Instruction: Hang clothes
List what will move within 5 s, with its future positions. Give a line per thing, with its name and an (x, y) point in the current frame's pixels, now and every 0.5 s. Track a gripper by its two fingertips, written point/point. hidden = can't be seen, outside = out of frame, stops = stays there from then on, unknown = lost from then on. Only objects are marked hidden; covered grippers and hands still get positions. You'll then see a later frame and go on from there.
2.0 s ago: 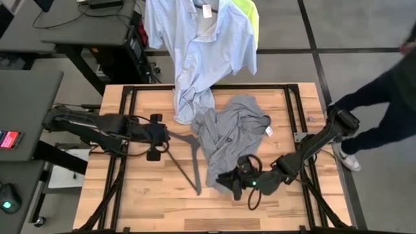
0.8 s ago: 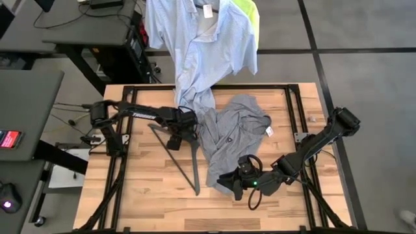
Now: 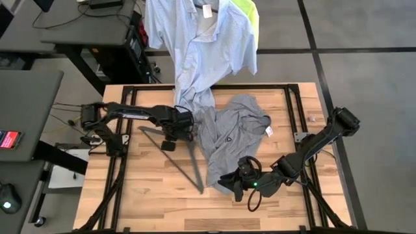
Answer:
dark gray clothes hanger: (178, 151) (169, 154) (178, 137) (180, 134) (181, 135) (183, 131) (184, 130) (191, 126) (220, 120) (248, 111) (259, 98)
robot's left gripper: (174, 137)/(174, 138) (165, 137)/(165, 139) (169, 121)/(169, 123) (175, 119)/(175, 121) (176, 118)/(176, 120) (177, 117)/(177, 119) (177, 119)/(177, 121) (176, 116)/(178, 123) (189, 121)/(190, 128) (197, 119)/(199, 125) (213, 114)/(215, 118)
robot's right gripper: (218, 181)/(220, 178) (216, 178)/(218, 174) (211, 160)/(214, 158) (210, 159)/(213, 157) (207, 162)/(209, 160) (207, 161)/(209, 159) (206, 156)/(209, 154) (213, 150)/(214, 149) (250, 136)/(250, 135) (283, 130)/(283, 129) (291, 117)/(291, 116)

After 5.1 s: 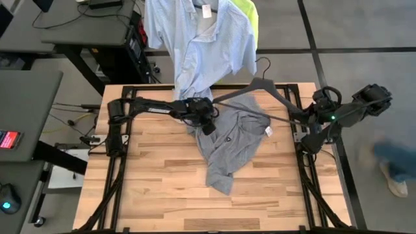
dark gray clothes hanger: (260, 96) (260, 97) (259, 98) (259, 95) (262, 88) (264, 80) (266, 76) (266, 77) (264, 81) (267, 84) (259, 101)
gray t-shirt: (229, 138) (223, 154) (226, 175) (224, 175) (219, 175) (214, 176) (211, 176) (211, 176) (211, 176) (208, 173) (206, 169)
robot's left gripper: (208, 118)/(211, 122) (196, 161)/(199, 166) (216, 135)/(219, 140) (206, 134)/(208, 140) (202, 139)/(204, 144) (197, 132)/(199, 138) (204, 132)/(204, 137) (203, 131)/(203, 136) (204, 129)/(204, 131) (195, 127)/(195, 127) (193, 116)/(193, 116)
robot's right gripper: (291, 117)/(291, 116) (292, 117)/(292, 116) (291, 117)/(291, 116) (292, 115)/(292, 114) (295, 103)/(296, 102) (296, 101)/(296, 100) (295, 102)/(295, 101) (294, 102)/(295, 101) (294, 102)/(295, 102) (303, 105)/(303, 104) (297, 115)/(297, 114)

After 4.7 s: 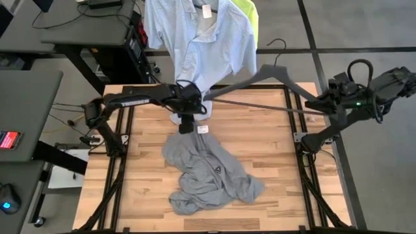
dark gray clothes hanger: (268, 85) (252, 111) (238, 111) (233, 107) (229, 109) (218, 107) (201, 99) (192, 98) (186, 100) (182, 100) (178, 95)
gray t-shirt: (207, 172) (206, 167) (206, 159) (205, 153) (204, 152) (204, 149) (200, 139) (194, 130) (188, 127) (183, 125) (180, 120)
robot's left gripper: (194, 121)/(194, 121) (192, 114)/(192, 114) (199, 104)/(199, 104) (199, 100)/(199, 100) (195, 99)/(195, 99) (197, 96)/(197, 96) (195, 87)/(195, 87) (194, 83)/(194, 83) (195, 83)/(195, 83) (189, 84)/(189, 85) (182, 60)/(185, 67)
robot's right gripper: (304, 107)/(304, 106) (290, 123)/(290, 122) (270, 123)/(271, 122) (262, 125)/(262, 124) (262, 127)/(263, 126) (250, 125)/(251, 124) (234, 119)/(235, 118) (218, 123)/(219, 122) (210, 124)/(210, 123) (206, 123)/(207, 122) (203, 115)/(204, 114)

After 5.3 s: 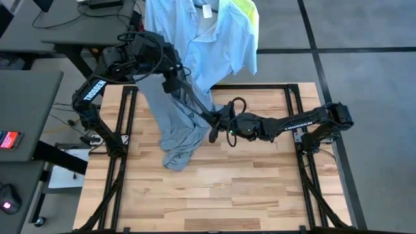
dark gray clothes hanger: (175, 91) (175, 90) (176, 89) (180, 88) (186, 86) (189, 85) (189, 85) (188, 86) (186, 91) (185, 91) (185, 81)
robot's left gripper: (180, 61)/(182, 68) (171, 52)/(174, 59) (164, 60)/(166, 67) (156, 50)/(159, 57) (151, 65)/(153, 72) (158, 71)/(159, 78) (161, 66)/(163, 73) (164, 69)/(164, 76) (178, 78)/(178, 86) (177, 85)/(177, 87) (162, 79)/(162, 81)
robot's right gripper: (202, 112)/(203, 111) (201, 113)/(202, 112) (202, 113)/(202, 112) (202, 112)/(202, 111) (214, 109)/(214, 108) (219, 107)/(220, 106) (219, 107)/(220, 106) (218, 109)/(219, 108) (217, 111)/(218, 110) (219, 112)/(220, 108) (251, 106)/(253, 102)

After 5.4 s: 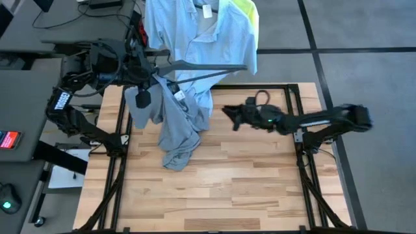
dark gray clothes hanger: (185, 74) (189, 74) (193, 74) (192, 72) (188, 70) (183, 67) (186, 70) (190, 71) (193, 70) (194, 68) (192, 74)
gray t-shirt: (171, 119) (173, 119) (175, 119) (178, 116) (182, 110) (186, 105) (190, 103) (195, 102) (199, 100) stops
robot's left gripper: (165, 77)/(165, 78) (175, 79)/(175, 80) (177, 77)/(177, 79) (165, 76)/(166, 78) (156, 70)/(157, 71) (154, 71)/(155, 72) (155, 76)/(155, 77) (156, 77)/(156, 78) (159, 77)/(159, 78) (163, 75)/(164, 76) (170, 74)/(171, 75)
robot's right gripper: (222, 109)/(223, 107) (188, 100)/(192, 93) (176, 96)/(180, 91) (191, 90)/(191, 89) (211, 75)/(211, 75) (225, 65)/(225, 65) (234, 61)/(234, 61) (240, 58)/(240, 58) (244, 54)/(244, 54) (244, 48)/(244, 48) (227, 73)/(227, 73)

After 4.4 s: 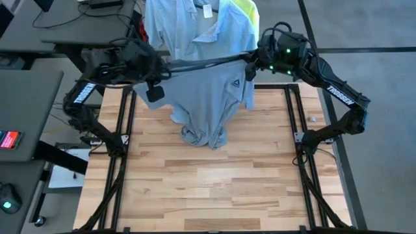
dark gray clothes hanger: (194, 68) (194, 72) (187, 86) (186, 90) (182, 90) (186, 75) (189, 59) (192, 33) (201, 12) (206, 6) (203, 8)
gray t-shirt: (202, 96) (202, 95) (191, 105) (193, 109) (190, 109) (196, 99) (202, 89) (207, 67) (210, 49) (212, 44) (209, 44)
robot's left gripper: (161, 74)/(161, 75) (171, 74)/(171, 75) (174, 87)/(174, 88) (175, 92)/(175, 93) (172, 90)/(172, 91) (169, 74)/(170, 77) (158, 33)/(162, 40) (147, 34)/(152, 40) (148, 40)/(153, 46) (148, 40)/(153, 47) (152, 49)/(156, 55)
robot's right gripper: (242, 51)/(242, 51) (232, 62)/(232, 62) (225, 93)/(227, 88) (228, 99)/(231, 89) (224, 98)/(225, 96) (225, 86)/(226, 85) (228, 69)/(229, 68) (227, 45)/(228, 44) (241, 18)/(241, 17) (237, 17)/(238, 17) (239, 29)/(243, 25)

